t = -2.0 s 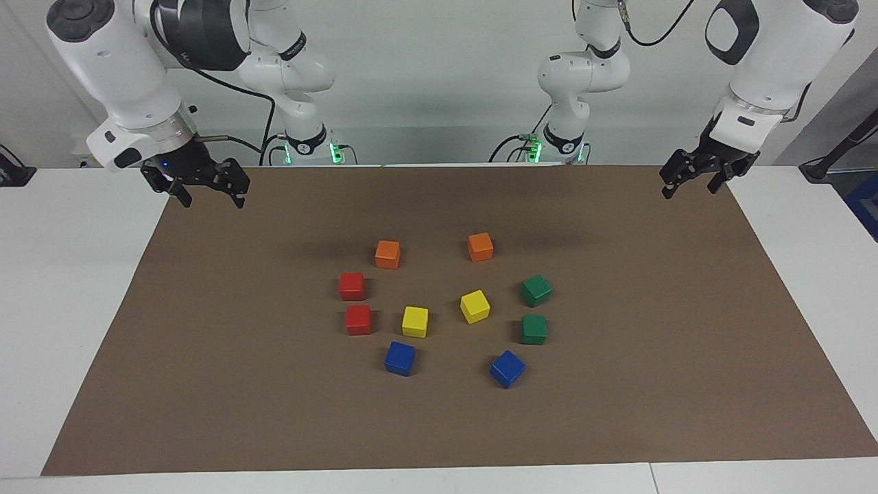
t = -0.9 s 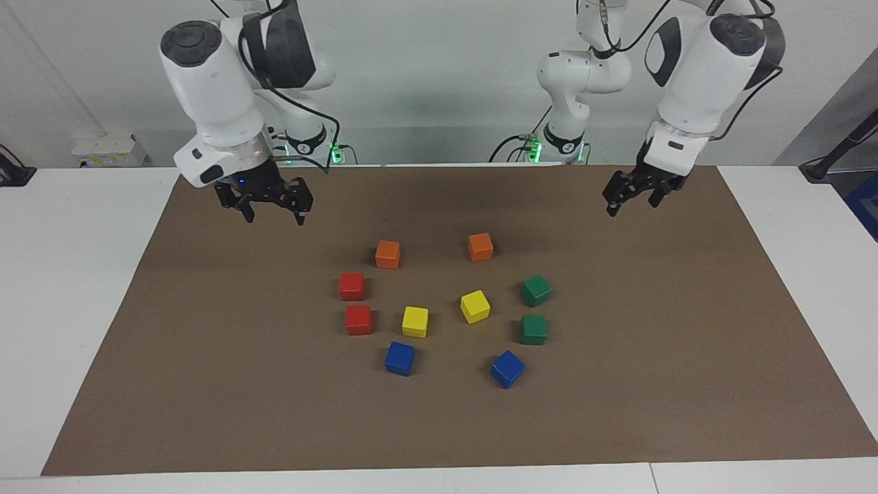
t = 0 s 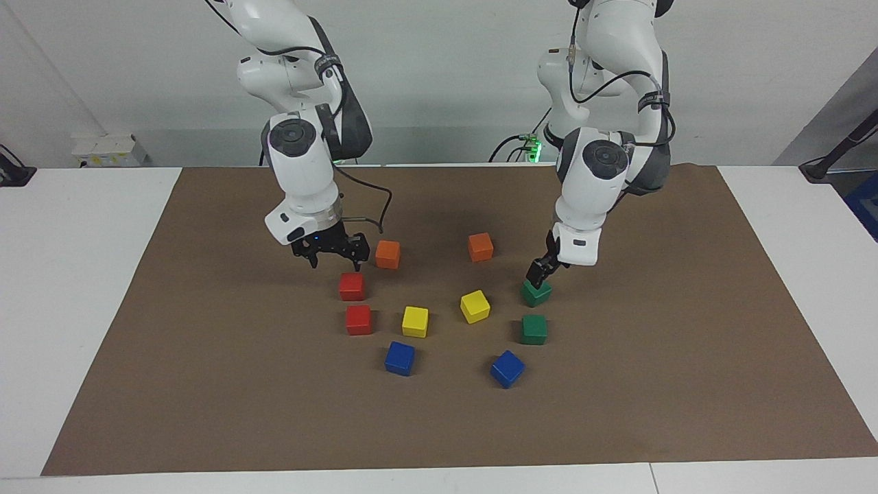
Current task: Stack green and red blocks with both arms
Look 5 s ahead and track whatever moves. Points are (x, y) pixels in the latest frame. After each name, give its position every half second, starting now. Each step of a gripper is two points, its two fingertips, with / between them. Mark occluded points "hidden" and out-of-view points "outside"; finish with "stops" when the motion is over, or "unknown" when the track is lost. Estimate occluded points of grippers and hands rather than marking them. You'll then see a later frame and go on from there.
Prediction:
red block: (353, 285) (353, 285) (353, 285) (355, 287) (300, 291) (226, 296) (232, 306) (237, 307) stops
green block: (536, 290) (536, 290) (536, 290) (540, 292) (603, 286) (676, 277) (693, 283) stops
robot's left gripper: (538, 292)/(562, 271) (529, 305)/(552, 283) (529, 307)/(552, 286) (531, 305)/(544, 293) (593, 297)/(611, 289) (681, 285)/(701, 283) (681, 288)/(702, 287) (680, 291)/(700, 290) (679, 288)/(714, 286) (665, 285)/(703, 278) (583, 300)/(621, 291)
robot's right gripper: (318, 268)/(357, 272) (323, 276)/(360, 279) (339, 290)/(376, 292) (343, 293)/(372, 294) (288, 298)/(313, 296) (207, 306)/(233, 303) (219, 311)/(244, 311) (225, 312)/(249, 312) (227, 312)/(251, 312) (224, 312)/(255, 312) (216, 298)/(259, 297)

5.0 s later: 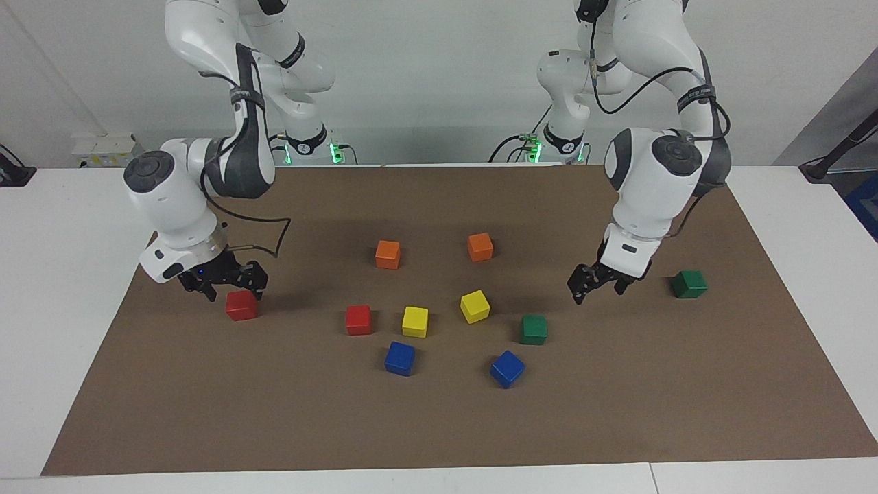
red block: (358, 320) (358, 320) (358, 320) (358, 320) (358, 320) (354, 322) (300, 320) (237, 312) (226, 297) stops
green block: (534, 329) (534, 329) (534, 329) (534, 329) (534, 329) (594, 314) (680, 281) (713, 266) (709, 271) (704, 274) (702, 274)
robot's left gripper: (583, 300)/(621, 291) (526, 326)/(564, 323) (522, 327)/(561, 331) (518, 332)/(553, 336) (522, 331)/(544, 334) (576, 320)/(600, 320) (655, 284)/(679, 287) (699, 269)/(722, 270) (695, 277)/(717, 277) stops
robot's right gripper: (216, 298)/(259, 297) (323, 286)/(367, 288) (332, 309)/(374, 312) (337, 319)/(377, 323) (339, 319)/(375, 322) (344, 321)/(366, 323) (292, 319)/(318, 319) (212, 303)/(239, 301) (209, 291)/(234, 289) (216, 292)/(241, 291) (218, 292)/(243, 290)

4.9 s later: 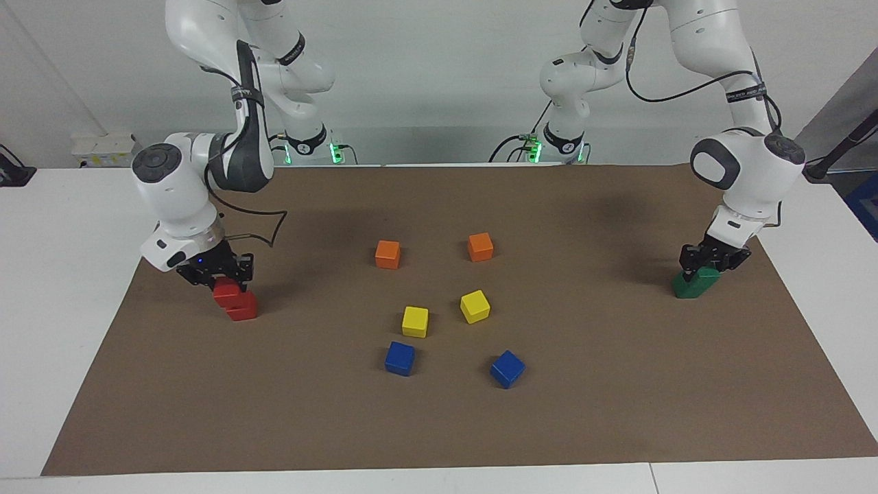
robot's left gripper: (689, 280)/(710, 279) (683, 277)/(719, 277) (702, 267)/(740, 268) (711, 233)/(750, 231) (695, 198)/(736, 196) (675, 196)/(717, 195) (685, 195)/(728, 193) (696, 187)/(741, 184) (689, 196)/(734, 193) stops

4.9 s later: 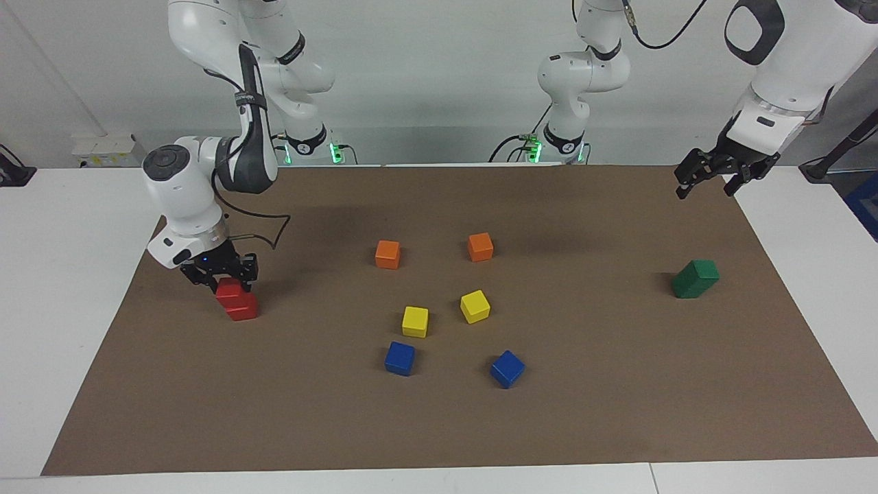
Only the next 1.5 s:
robot's right gripper: (219, 292)/(246, 290) (209, 291)/(251, 288) (213, 277)/(258, 275) (206, 200)/(256, 199)

